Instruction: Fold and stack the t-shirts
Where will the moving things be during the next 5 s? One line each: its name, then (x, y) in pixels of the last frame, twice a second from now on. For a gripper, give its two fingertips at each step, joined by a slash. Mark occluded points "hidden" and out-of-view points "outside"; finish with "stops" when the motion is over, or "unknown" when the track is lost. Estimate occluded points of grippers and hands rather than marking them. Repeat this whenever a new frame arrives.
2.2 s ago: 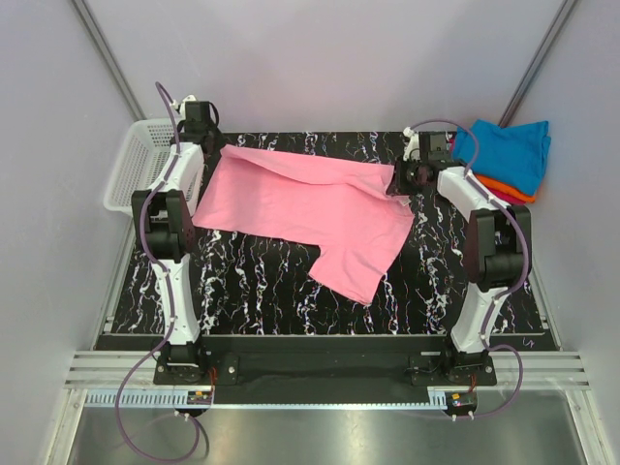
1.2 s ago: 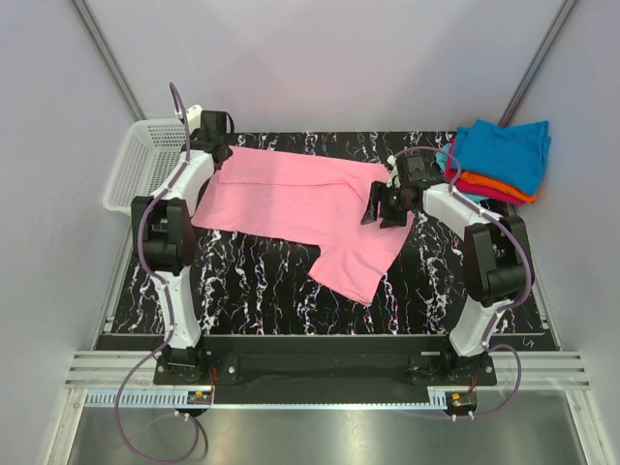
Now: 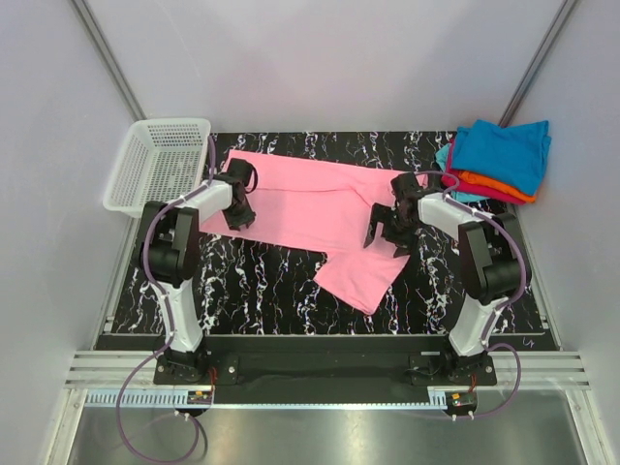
pink t-shirt: (319, 218) (323, 238) (325, 258) (325, 258) (325, 258) (325, 258) (324, 258) (324, 259) stops
robot's left gripper: (239, 230)/(246, 227) (241, 257)/(248, 254) (235, 284)/(243, 281) (244, 239)/(253, 236) (252, 246)/(261, 244) (253, 245)/(262, 243) (254, 248)/(262, 245) (254, 250)/(262, 248) (254, 251)/(262, 249) (256, 252)/(265, 250) (271, 233)/(279, 231)
robot's right gripper: (366, 246)/(393, 255) (378, 264)/(408, 273) (390, 272)/(421, 280) (392, 202)/(414, 205) (381, 205)/(394, 207) (378, 209)/(390, 212) (380, 218)/(385, 219) (381, 216)/(381, 216) (367, 245)/(367, 245) (355, 263)/(369, 263) (386, 236)/(398, 238)

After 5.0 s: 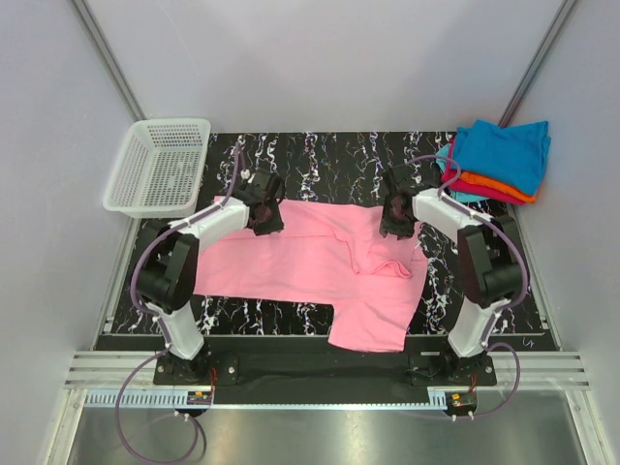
pink t-shirt: (323, 264) (323, 264) (323, 263) (330, 260) (332, 259) (332, 259) (333, 260) (334, 261) (336, 259) (341, 251) (346, 243)
robot's left gripper: (270, 232)/(278, 230) (239, 235)/(246, 233) (207, 247)/(215, 242) (217, 241)/(225, 235) (225, 235)/(232, 229) (225, 231)/(225, 231) (215, 228)/(215, 228) (208, 236)/(215, 230) (217, 227)/(227, 219) (238, 222)/(249, 216) (243, 220)/(253, 213)
robot's right gripper: (385, 236)/(398, 238) (386, 232)/(398, 234) (386, 237)/(397, 239) (395, 229)/(405, 232) (399, 229)/(408, 231) (400, 229)/(408, 231) (401, 229)/(407, 231) (402, 229)/(408, 231) (412, 235)/(422, 238) (405, 220)/(414, 222) (410, 199)/(418, 200)

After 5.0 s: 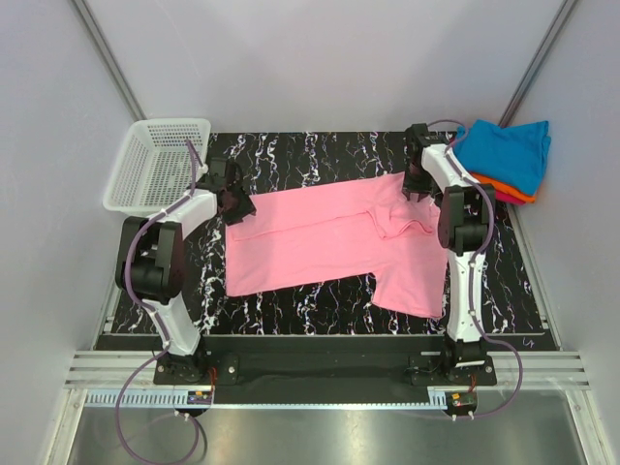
robot's left gripper: (243, 220)/(254, 213) (247, 224)/(258, 218) (246, 227)/(257, 221) (246, 226)/(257, 221) (246, 227)/(257, 221) (245, 225)/(256, 220) (244, 229)/(255, 224) (238, 267)/(248, 261) (212, 293)/(222, 285) (213, 301)/(222, 292) (218, 301)/(227, 292)
robot's right gripper: (411, 199)/(419, 200) (402, 211)/(410, 212) (380, 230)/(389, 231) (383, 235)/(383, 235) (378, 235)/(378, 235) (375, 238)/(375, 238) (362, 251)/(392, 252) (397, 269)/(413, 274) (402, 283)/(418, 293) (410, 294)/(424, 305) (413, 294)/(428, 305)

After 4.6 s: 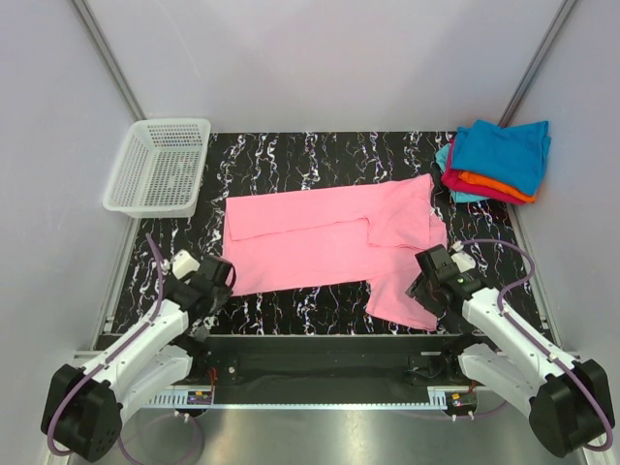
robot's left gripper: (213, 301)/(223, 291) (222, 297)/(227, 292) (224, 291)/(224, 291) (230, 270)/(230, 270) (228, 272)/(228, 272) (229, 272)/(229, 272) (230, 270)/(230, 270) (231, 233)/(231, 233) stops
robot's right gripper: (411, 295)/(425, 306) (414, 293)/(428, 304) (415, 295)/(430, 305) (417, 292)/(429, 302) (404, 273)/(418, 281) (391, 263)/(407, 266) (387, 260)/(402, 264) (388, 257)/(403, 261) (402, 257)/(412, 261) (410, 293)/(422, 301) (408, 311)/(416, 318)

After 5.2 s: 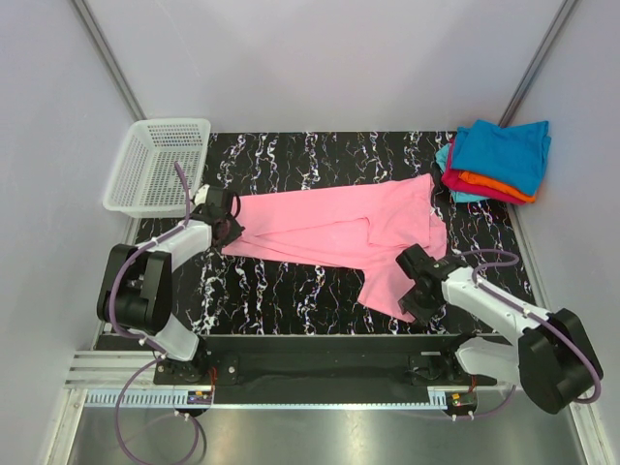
pink t-shirt: (349, 240) (349, 240) (349, 239) (347, 235) (345, 234) (343, 231) (340, 223) (338, 220) stops
robot's left gripper: (235, 235)/(235, 235) (235, 232)/(235, 232) (234, 232)/(234, 232) (230, 226)/(230, 226) (229, 246)/(229, 246) (222, 244)/(222, 244) (225, 228)/(225, 228) (220, 217)/(220, 217) (220, 214)/(223, 210) (223, 215)/(228, 211) (240, 219)/(245, 216)
robot's right gripper: (405, 313)/(414, 321) (409, 311)/(415, 316) (416, 305)/(416, 305) (429, 276)/(429, 276) (436, 270)/(436, 270) (438, 241)/(438, 241) (437, 203)/(437, 203) (422, 186)/(422, 186) (414, 179)/(422, 181) (421, 178)/(432, 181) (396, 217)/(406, 222)

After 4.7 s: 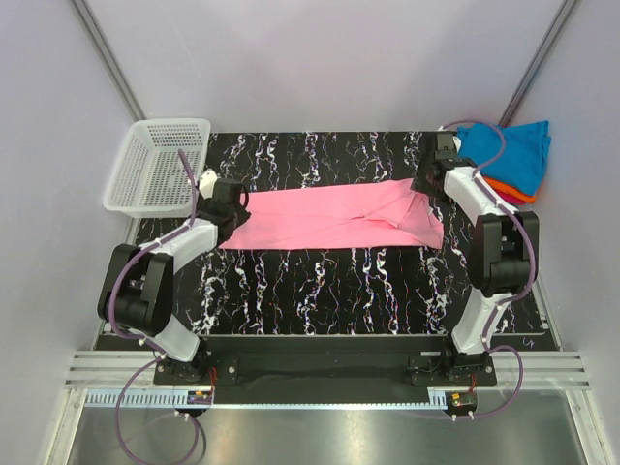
robot's right gripper: (416, 190)/(427, 193) (392, 219)/(399, 223) (392, 216)/(392, 216) (391, 192)/(393, 193) (395, 224)/(399, 227) (395, 225)/(395, 225) (394, 217)/(394, 217) (394, 216)/(394, 216) (391, 219)/(396, 222) (388, 229)/(394, 232) (390, 232)/(390, 232)

